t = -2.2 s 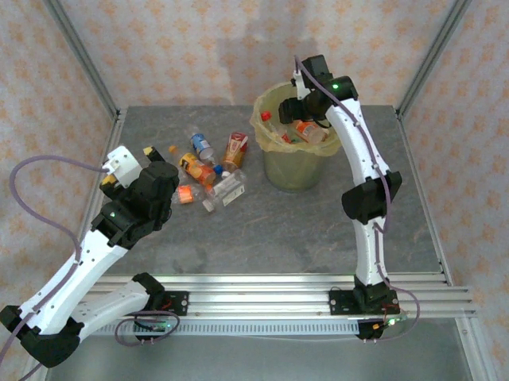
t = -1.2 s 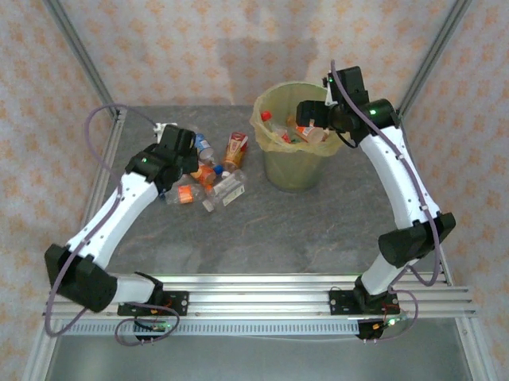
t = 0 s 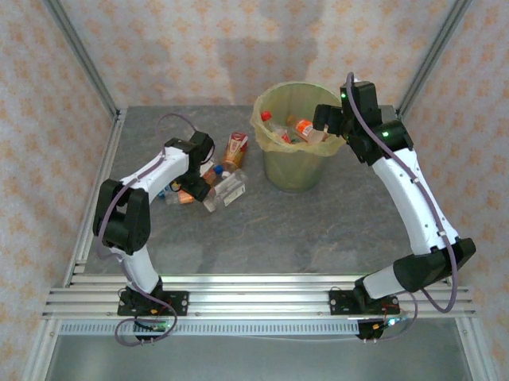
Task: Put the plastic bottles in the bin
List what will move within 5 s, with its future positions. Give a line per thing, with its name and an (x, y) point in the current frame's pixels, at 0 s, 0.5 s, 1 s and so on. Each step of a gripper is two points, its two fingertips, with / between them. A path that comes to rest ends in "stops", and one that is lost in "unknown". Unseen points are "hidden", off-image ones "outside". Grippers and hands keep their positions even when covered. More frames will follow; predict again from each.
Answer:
square clear bottle with white label: (226, 190) (227, 191) (227, 191) (227, 191) (226, 189) (228, 173) (238, 153) (251, 142) (264, 129) (283, 109) (301, 89)
robot's left gripper: (179, 185)/(197, 196) (178, 178)/(198, 189) (205, 169)/(230, 182) (214, 183)/(236, 194) (218, 190)/(230, 196) (215, 174)/(228, 180) (232, 157)/(243, 163) (253, 142)/(259, 147) (258, 139)/(263, 146) (254, 139)/(267, 154) (218, 130)/(242, 144)
robot's right gripper: (324, 114)/(358, 119) (324, 114)/(358, 119) (327, 113)/(361, 119) (327, 113)/(361, 119) (327, 114)/(360, 121) (319, 122)/(351, 128) (288, 128)/(310, 134) (263, 132)/(277, 127) (251, 133)/(256, 125) (255, 129)/(261, 124) (295, 89)/(311, 83)

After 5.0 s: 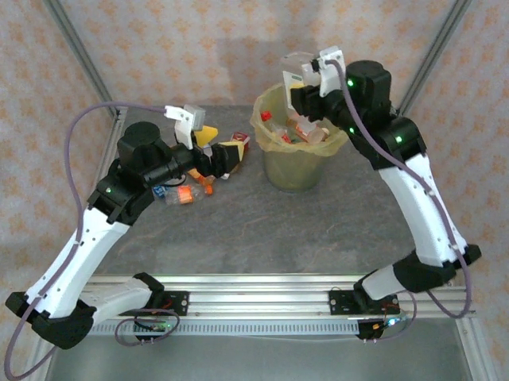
square clear bottle with white label: (301, 89) (312, 98) hidden hidden hidden hidden (312, 114) (310, 117) (308, 121) stops
robot's left gripper: (217, 130)/(242, 144) (203, 130)/(231, 142) (202, 131)/(230, 141) (204, 132)/(233, 142) (204, 132)/(233, 142) (203, 132)/(232, 141) (204, 133)/(233, 143) (204, 134)/(233, 143) (202, 134)/(231, 142) (196, 134)/(227, 140) (164, 150)/(196, 150)
robot's right gripper: (295, 89)/(311, 82) (296, 87)/(308, 76) (298, 109)/(307, 97) (302, 99)/(312, 87) (302, 106)/(311, 96) (297, 116)/(311, 100) (303, 100)/(321, 87) (303, 103)/(319, 94) (287, 106)/(303, 100) (299, 107)/(317, 103) (315, 103)/(350, 104)

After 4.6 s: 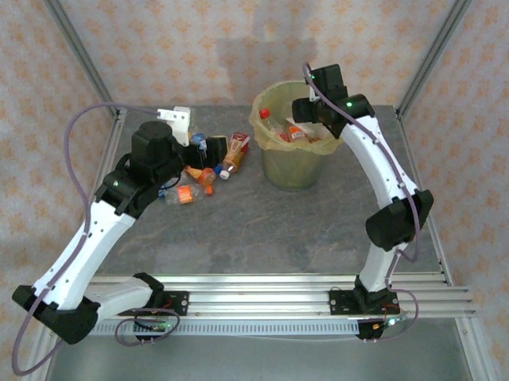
clear bottle with orange label and cap: (188, 194) (188, 194) (188, 194) (188, 194) (188, 195) (192, 203) (196, 207) (201, 199) (210, 186) (235, 157) (260, 127)
robot's left gripper: (190, 133)/(222, 138) (163, 156)/(195, 158) (170, 174)/(197, 184) (178, 184)/(204, 195) (179, 186)/(204, 197) (181, 198)/(206, 208) (185, 211)/(202, 216) (190, 203)/(204, 206) (198, 190)/(210, 192) (217, 149)/(228, 151) (247, 124)/(257, 128)
robot's right gripper: (299, 110)/(321, 107) (319, 104)/(354, 106) (326, 110)/(362, 114) (331, 110)/(366, 115) (330, 110)/(366, 115) (330, 112)/(366, 116) (330, 113)/(365, 118) (331, 119)/(366, 125) (327, 123)/(360, 130) (286, 116)/(313, 122) (255, 101)/(280, 102)

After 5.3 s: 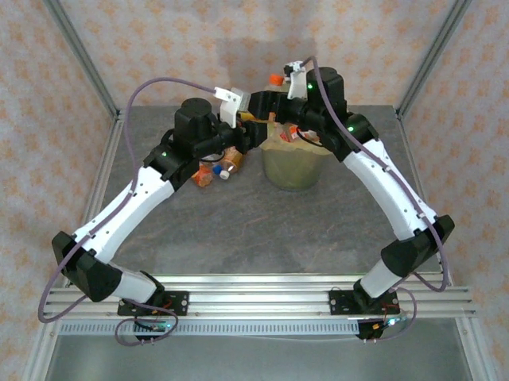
clear bottle with orange label and cap: (275, 110) (284, 95) (291, 83) hidden hidden (278, 117) stops
robot's left gripper: (260, 118)/(269, 123) (245, 111)/(271, 125) (192, 115)/(226, 118) (178, 125)/(211, 124) (178, 127)/(211, 126) (178, 130)/(211, 130) (160, 149)/(191, 153) (147, 172)/(175, 179) (152, 178)/(179, 186) (159, 186)/(177, 191) (158, 176)/(173, 179)
robot's right gripper: (249, 100)/(271, 101) (262, 93)/(277, 92) (281, 69)/(298, 68) (277, 80)/(293, 82) (277, 89)/(298, 94) (293, 74)/(317, 81) (306, 82)/(337, 93) (323, 99)/(355, 112) (328, 102)/(360, 116) stops

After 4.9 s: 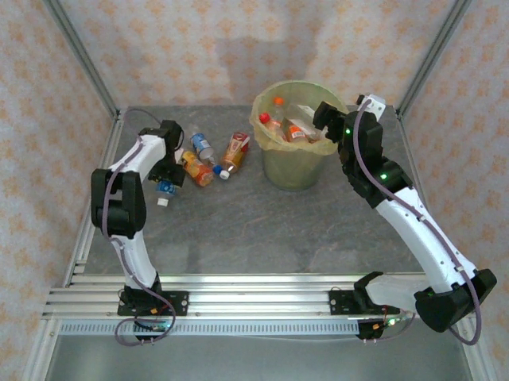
bottle with blue label and white cap: (168, 180) (169, 159) (200, 124) (257, 86) (283, 97) (289, 107) (288, 109) (287, 109) (284, 108) (281, 109) (278, 110)
robot's left gripper: (160, 181)/(175, 185) (155, 162)/(172, 163) (195, 120)/(210, 117) (250, 85)/(265, 81) (286, 92)/(301, 89) (283, 104)/(297, 100) (278, 104)/(298, 99) (281, 103)/(305, 97) (279, 97)/(307, 89) (260, 73)/(292, 64) (191, 77)/(228, 66)
robot's right gripper: (328, 105)/(360, 119) (332, 104)/(364, 118) (334, 107)/(365, 121) (337, 109)/(369, 123) (345, 115)/(378, 131) (351, 122)/(384, 138) (358, 134)/(389, 152) (365, 139)/(395, 159) (366, 142)/(397, 161) (367, 137)/(398, 157) (326, 131)/(361, 142)

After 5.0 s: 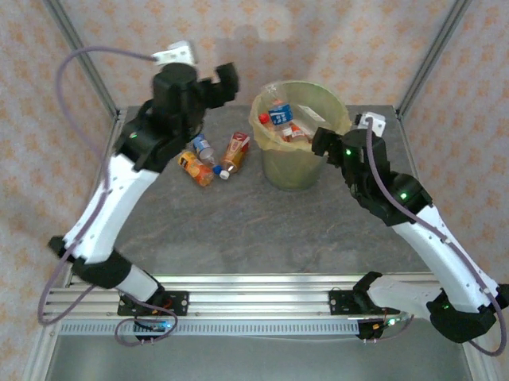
orange drink bottle with yellow-orange cap: (192, 167) (192, 167) (192, 167) (192, 167) (192, 167) (188, 162) (188, 140) (226, 92) (282, 81) (301, 104) (294, 114)
robot's left gripper: (189, 78)/(226, 66) (124, 123)/(151, 101) (160, 153)/(182, 136) (173, 167)/(191, 152) (177, 170)/(190, 158) (176, 167)/(186, 158) (169, 139)/(180, 131) (208, 78)/(222, 74) (290, 65)/(304, 68) (297, 93)/(310, 97) (284, 102)/(298, 105)
robot's right gripper: (326, 131)/(360, 141) (307, 128)/(342, 135) (308, 128)/(343, 136) (310, 127)/(346, 135) (311, 127)/(347, 135) (313, 126)/(348, 135) (314, 127)/(350, 136) (328, 132)/(363, 144) (347, 133)/(380, 148) stops

